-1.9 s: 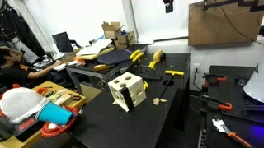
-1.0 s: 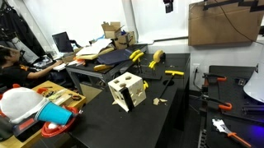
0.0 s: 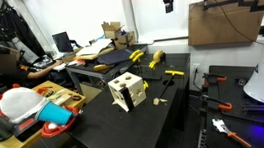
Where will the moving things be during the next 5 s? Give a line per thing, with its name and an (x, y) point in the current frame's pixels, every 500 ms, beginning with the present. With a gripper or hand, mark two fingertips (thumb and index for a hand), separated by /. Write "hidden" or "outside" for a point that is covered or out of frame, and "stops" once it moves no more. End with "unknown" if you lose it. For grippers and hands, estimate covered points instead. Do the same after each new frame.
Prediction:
gripper: (170, 12)/(168, 13) (170, 12)/(168, 13) (170, 12)/(168, 13) (170, 12)/(168, 13) (168, 18)/(166, 19) (166, 29)/(160, 31) (165, 38)/(156, 42) (160, 51)/(149, 57) (162, 59)/(149, 65) (160, 67)/(147, 73) (158, 73)/(145, 78)

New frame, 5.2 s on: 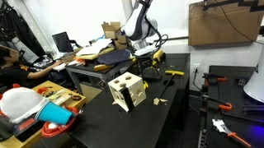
yellow T-handle hex key: (144, 85) (144, 85) (144, 85) (144, 85) (144, 85) (144, 85) (144, 85) (144, 85) (144, 84) (146, 74) (151, 61)
hand on the left: (8, 49)/(4, 46) (8, 49)/(4, 46) (8, 49)/(4, 46) (32, 53)/(31, 51) (53, 56)/(56, 55) (55, 58)/(58, 57) (55, 59)/(59, 58) (55, 59)/(59, 58) (55, 59)/(59, 58) (50, 60)/(52, 59) (51, 61)/(53, 60)
gripper: (158, 75)/(144, 79) (156, 77)/(143, 80) (156, 78)/(143, 81) (155, 79)/(143, 82) (155, 80)/(142, 83) (154, 80)/(142, 83) (155, 80)/(143, 83) (152, 82)/(143, 84) (148, 83)/(145, 83) (151, 72)/(149, 73) (156, 57)/(154, 59)

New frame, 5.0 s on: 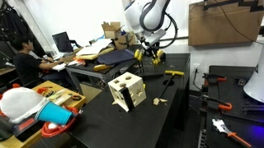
yellow T-handle hex key: (151, 61) (151, 44) (145, 34) (136, 35) (133, 40) (131, 44) (127, 48) (127, 49) (128, 48) (129, 47) (130, 55)
hand on the left: (51, 61)/(53, 60) (55, 58)/(58, 57) stops
gripper: (156, 57)/(154, 59) (155, 40)/(153, 42) (147, 29)/(146, 31) (138, 29)/(136, 31) (136, 30)/(135, 32) (132, 34)/(131, 37) (127, 38)/(127, 40) (127, 38)/(127, 41) (126, 37)/(126, 40) (126, 37)/(126, 39) (128, 41)/(128, 44)

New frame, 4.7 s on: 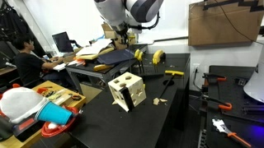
yellow T-handle hex key: (129, 48) (130, 58) (124, 66) (124, 51) (127, 50) (130, 52) (128, 47) (127, 44) (129, 49) (131, 54) (129, 58)
gripper: (126, 37)/(126, 40) (127, 49)/(128, 51) (123, 55)/(123, 58) (125, 37)/(124, 40) (130, 36)/(130, 39) (131, 40)/(131, 43) (129, 30)/(128, 33) (129, 30)/(129, 33) (130, 36)/(130, 39) (129, 41)/(129, 44) (125, 45)/(126, 48)

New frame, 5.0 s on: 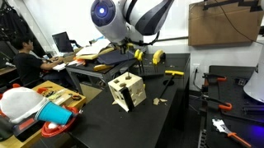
yellow T-handle hex key: (129, 58) (127, 64) (126, 68) (125, 69) (128, 73) stops
hand on the left: (55, 59)/(58, 58) (55, 59)/(58, 58) (55, 59)/(58, 58) (55, 59)/(58, 58) (55, 59)/(58, 58) (55, 59)/(58, 58) (52, 56)/(55, 54) (38, 50)/(38, 47) (34, 53)/(34, 50) (43, 62)/(45, 61) (43, 62)/(46, 62)
gripper: (125, 45)/(126, 48) (121, 47)/(122, 50) (119, 49)/(120, 52) (119, 49)/(120, 54) (118, 45)/(121, 58) (120, 50)/(123, 64) (125, 50)/(123, 64) (124, 27)/(115, 37) (132, 30)/(124, 37) (132, 41)/(121, 45) (132, 42)/(119, 46)

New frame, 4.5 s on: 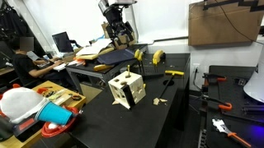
hand on the right: (59, 62)/(62, 62) (59, 61)/(62, 61) (58, 61)/(62, 60) (59, 61)/(62, 60) (60, 60)/(63, 59) (59, 59)/(62, 58) (53, 60)/(56, 60) (53, 59)/(56, 59) (54, 58)/(58, 58) (43, 59)/(45, 59) (47, 56)/(50, 55)
hand on the left: (43, 62)/(46, 62) (43, 62)/(46, 62) (43, 62)/(46, 62) (45, 61)/(48, 60) (47, 58)/(50, 56) outside outside (38, 71)/(41, 70) (38, 71)/(41, 70) (41, 73)/(44, 71) outside
gripper: (132, 41)/(121, 45) (132, 42)/(120, 46) (142, 43)/(129, 49) (156, 43)/(144, 50) (154, 50)/(149, 53) (148, 55)/(148, 55) (148, 55)/(147, 55) (144, 55)/(144, 55) (139, 55)/(139, 55) stops

